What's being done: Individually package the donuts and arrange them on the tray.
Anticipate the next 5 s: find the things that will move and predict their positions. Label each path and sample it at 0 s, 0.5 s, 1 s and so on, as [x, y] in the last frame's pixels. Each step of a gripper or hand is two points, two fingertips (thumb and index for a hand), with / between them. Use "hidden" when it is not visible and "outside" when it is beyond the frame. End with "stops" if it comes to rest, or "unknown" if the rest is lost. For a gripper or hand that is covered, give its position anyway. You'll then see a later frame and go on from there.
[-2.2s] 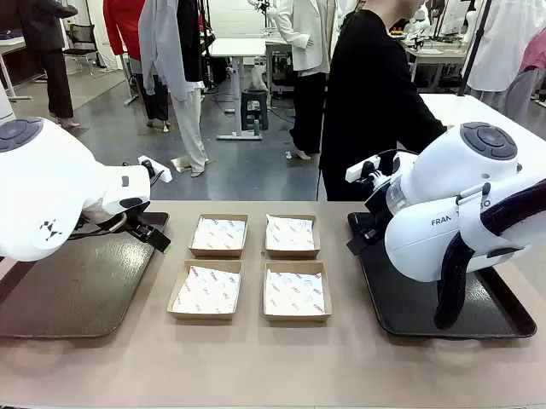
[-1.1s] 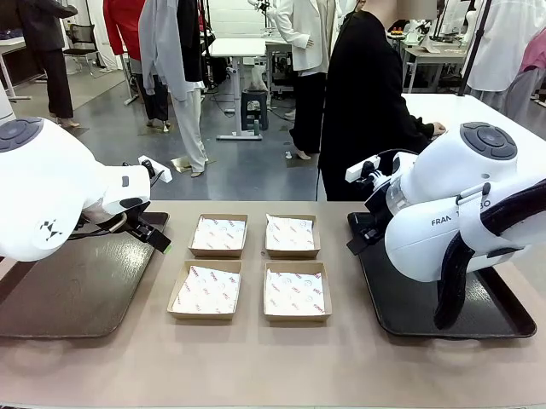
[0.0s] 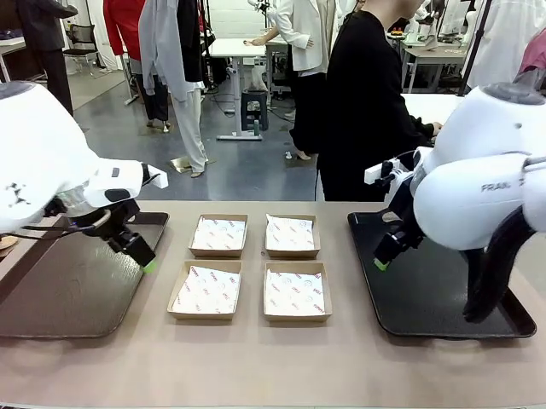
small black serving tray: hidden hidden hidden [455, 130] [455, 130] [455, 130] [445, 131] [398, 134] [351, 137] [291, 139] [257, 143]
red glazed donut: hidden hidden hidden [437, 131] [436, 130] [434, 128] [423, 127] [375, 125] [328, 124] [274, 124] [247, 127]
yellow frosted donut: hidden hidden hidden [482, 138] [478, 135] [475, 133] [460, 131] [398, 134] [337, 137] [271, 138] [236, 141]
purple sprinkled donut: hidden hidden hidden [471, 126] [469, 124] [468, 121] [458, 121] [414, 129] [370, 136] [308, 141] [274, 146]
chocolate sprinkled donut: hidden hidden hidden [437, 125] [435, 122] [433, 118] [425, 117] [392, 121] [359, 126] [309, 129] [282, 134]
hand on the left: [440, 126]/[445, 132] [448, 132]/[453, 138] [456, 139]/[461, 144] [462, 144]/[467, 149] [462, 143]/[466, 148] [462, 142]/[465, 147] [448, 140]/[450, 145] [378, 135]/[377, 141] [308, 131]/[304, 137] [245, 130]/[238, 134] [214, 132]/[207, 134]
hand on the right: outside outside outside [439, 120]/[445, 120] [439, 116]/[446, 117] [440, 113]/[446, 113] [436, 113]/[443, 113] [413, 123]/[420, 125] [391, 133]/[398, 137] [341, 140]/[347, 144] [313, 145]/[318, 151]
robot's left gripper: [151, 269]/[123, 249] [132, 267]/[104, 246] [144, 268]/[118, 252] [106, 220]/[116, 237] [31, 201]/[58, 244] [6, 217]/[24, 257] [10, 231]/[19, 270] stops
robot's right gripper: [411, 246]/[381, 265] [420, 242]/[389, 262] [414, 246]/[384, 263] [435, 255]/[431, 241] [503, 280]/[514, 248] [536, 282]/outside [543, 275]/outside stops

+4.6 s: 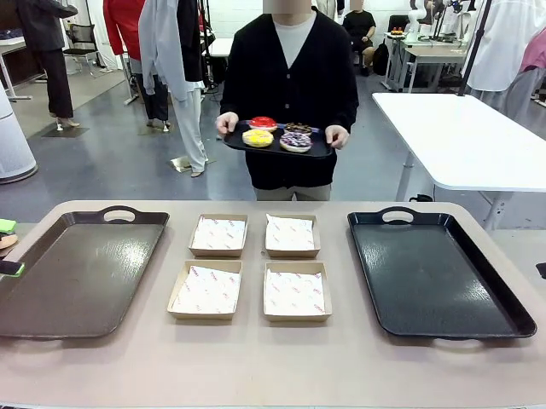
small black serving tray: [279, 139] [252, 144] [250, 152] [249, 159] [248, 165] [249, 164] [250, 162] [255, 160] [261, 157] stops
red glazed donut: [263, 124] [243, 128] [238, 135] [233, 142] [229, 147] [229, 146] [229, 145] [234, 143] [241, 141] stops
yellow frosted donut: [258, 138] [230, 142] [228, 151] [225, 160] [224, 167] [224, 165] [224, 163] [230, 160] [237, 158] [240, 155] [240, 154]
purple sprinkled donut: [295, 142] [269, 147] [270, 155] [271, 163] [272, 169] [273, 167] [273, 165] [278, 162] [283, 159] [286, 157] [285, 155]
chocolate sprinkled donut: [298, 130] [278, 135] [276, 141] [274, 147] [273, 151] [273, 150] [272, 149] [277, 147] [283, 144] stops
hand on the left: [232, 130]/[225, 134] [209, 132]/[202, 135] [202, 141]/[195, 144] [195, 150]/[188, 153] [189, 157]/[182, 161] [190, 156]/[182, 160] [190, 154]/[183, 159] [196, 152]/[189, 157] [204, 150]/[197, 155] stops
hand on the right: [329, 141]/[335, 146] [309, 147]/[313, 153] [312, 153]/[316, 158] [314, 159]/[319, 164] [316, 163]/[321, 168] [314, 162]/[319, 167] [311, 160]/[318, 165] [315, 158]/[322, 162] [320, 156]/[327, 159] stops
robot's right gripper: [543, 272]/outside [543, 272]/outside [543, 272]/outside [543, 272]/outside [543, 272]/outside [543, 272]/outside [543, 272]/outside [535, 242]/[540, 206] [473, 166]/[443, 137] [393, 180]/[358, 169] [349, 203]/[314, 198]

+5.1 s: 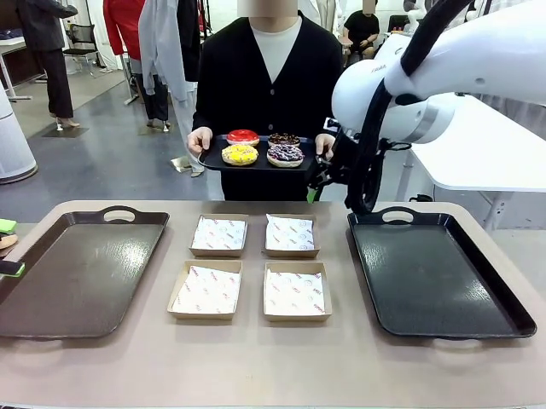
robot's right gripper: [345, 207]/[311, 201] [345, 209]/[311, 204] [345, 209]/[311, 204] [345, 209]/[311, 204] [345, 212]/[310, 207] [333, 218]/[299, 217] [335, 226]/[301, 225] [335, 227]/[301, 226] [323, 231]/[314, 230] [321, 232]/[315, 232] [318, 232]/[318, 232]

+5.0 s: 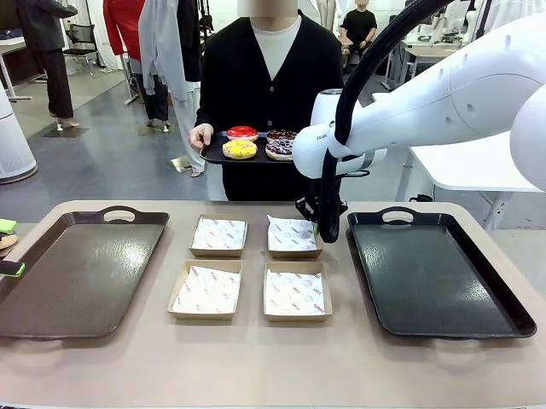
small black serving tray: [263, 148] [262, 149] [262, 150] [260, 150] [262, 155] [263, 158] [262, 162] [261, 162] [261, 162] [261, 163] [255, 162]
red glazed donut: [242, 135] [241, 135] [241, 135] [240, 135] [240, 140] [241, 145] [241, 148] [240, 149] [239, 149] [237, 150] [234, 149]
yellow frosted donut: [239, 149] [238, 150] [238, 151] [236, 152] [238, 158] [240, 163] [239, 166] [238, 167] [238, 166] [238, 167] [232, 166]
purple sprinkled donut: [283, 150] [282, 151] [282, 152] [280, 152] [282, 156] [284, 161] [283, 163] [282, 163] [282, 162] hidden [276, 162]
chocolate sprinkled donut: [282, 137] [282, 138] [281, 138] [279, 137] [281, 141] [282, 145] [280, 147] [277, 133] [285, 140] [301, 169] [299, 170]
paper-lined cardboard box: [294, 236] [299, 216] [305, 197] [304, 171] stops
hand on the left: [207, 143]/[200, 147] [206, 144]/[200, 148] [206, 144]/[199, 149] [204, 144]/[197, 149] [237, 136]/[246, 133] [278, 142]/[290, 141] [275, 149]/[288, 149] [267, 142]/[282, 139] [270, 153]/[285, 151] [274, 175]/[288, 177] [232, 146]/[244, 146]
robot's right gripper: [318, 232]/[318, 232] [321, 220]/[320, 220] [332, 187]/[331, 187] [332, 160]/[332, 160] stops

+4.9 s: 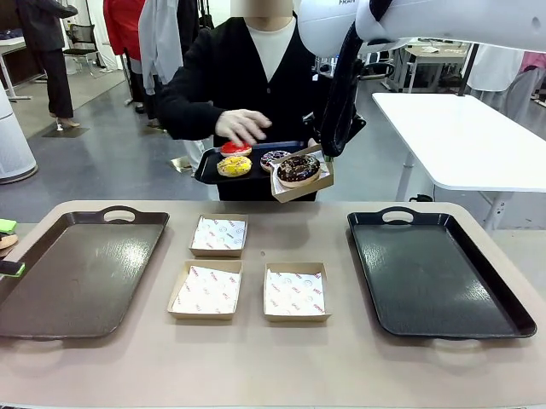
small black serving tray: [257, 162] [249, 162] [243, 163] [244, 162] [251, 161] [259, 158] [263, 156] [266, 155] stops
red glazed donut: [235, 149] [228, 149] [223, 148] [224, 148] [231, 146] [239, 144] [243, 141] [245, 140] stops
yellow frosted donut: [234, 166] [226, 166] [220, 165] [221, 164] [228, 162] [236, 159] [240, 156] [242, 154] stops
purple sprinkled donut: [277, 162] [270, 162] [264, 163] [265, 162] [273, 161] [280, 159] [284, 157] [286, 155] stops
chocolate sprinkled donut: [299, 170] [299, 170] [299, 170] [299, 170] [317, 170] [363, 186] [386, 203] [387, 207] [386, 207] [390, 208] [392, 213]
paper-lined cardboard box: [302, 173] [302, 173] [302, 173] [302, 173] [321, 172] [370, 188] [393, 204] [394, 208] [393, 209] [397, 209] [398, 214]
hand on the left: [239, 144]/[254, 142] [202, 154]/[202, 159] [186, 158]/[179, 166] [187, 157]/[180, 164] [195, 155]/[187, 162] [203, 151]/[196, 158] [208, 147]/[201, 154] [210, 145]/[203, 152] stops
hand on the right: [310, 148]/[317, 153] [305, 151]/[312, 156] [301, 153]/[308, 158] [302, 153]/[309, 158] [310, 154]/[317, 159] [318, 156]/[325, 161] [320, 155]/[327, 161] [321, 154]/[327, 160] [322, 154]/[328, 159] stops
robot's left gripper: [12, 233]/[20, 272] [12, 233]/[20, 272] [12, 233]/[20, 272] [12, 233]/[20, 272] [42, 207]/[41, 245] [133, 164]/[109, 192] [172, 183]/[139, 193] [183, 196]/[149, 197] [183, 197]/[149, 198] [183, 197]/[149, 198] [194, 201]/[158, 201]
robot's right gripper: [329, 160]/[329, 160] [329, 160]/[329, 160] [329, 160]/[329, 160] [329, 160]/[329, 160] [345, 159]/[345, 159] [398, 175]/[398, 175] [423, 195]/[423, 195] [419, 200]/[418, 200] [419, 198]/[419, 198] [420, 199]/[419, 199] [425, 199]/[424, 199]

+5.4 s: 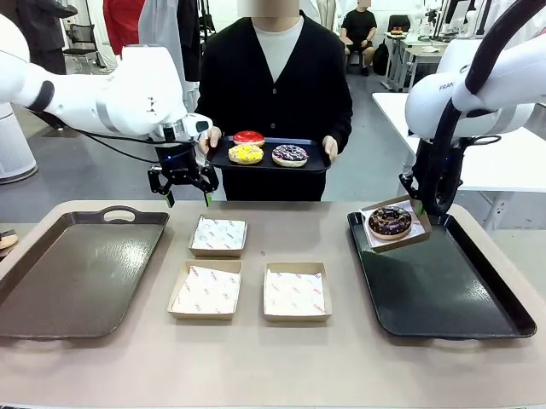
chocolate sprinkled donut: [390, 222] [386, 227] [381, 228] [381, 226] [380, 226] [381, 232] stops
paper-lined cardboard box: [396, 223] [391, 228] [386, 229] [385, 227] [385, 227] [386, 234] stops
paper-lined cardboard box: [218, 235] [218, 235] [218, 235] [218, 235] [218, 235] [218, 235] [218, 236] [218, 237] [218, 236] [215, 220] [209, 194]
robot's left gripper: [208, 205]/[174, 206] [208, 216]/[174, 215] [210, 220]/[177, 219] [211, 221]/[179, 219] [212, 228]/[180, 225] [200, 231]/[195, 231] [204, 232]/[192, 231] [198, 232]/[198, 232] [198, 231]/[198, 231] [195, 205]/[195, 205] [186, 180]/[185, 180]
robot's right gripper: [421, 212]/[420, 212] [416, 216]/[416, 216] [411, 219]/[411, 219] [410, 216]/[409, 216] [410, 217]/[410, 217] [412, 218]/[405, 217] [422, 217]/[396, 215] [428, 214]/[392, 211] [428, 213]/[392, 211] [436, 197]/[406, 182] [489, 209]/[471, 178]

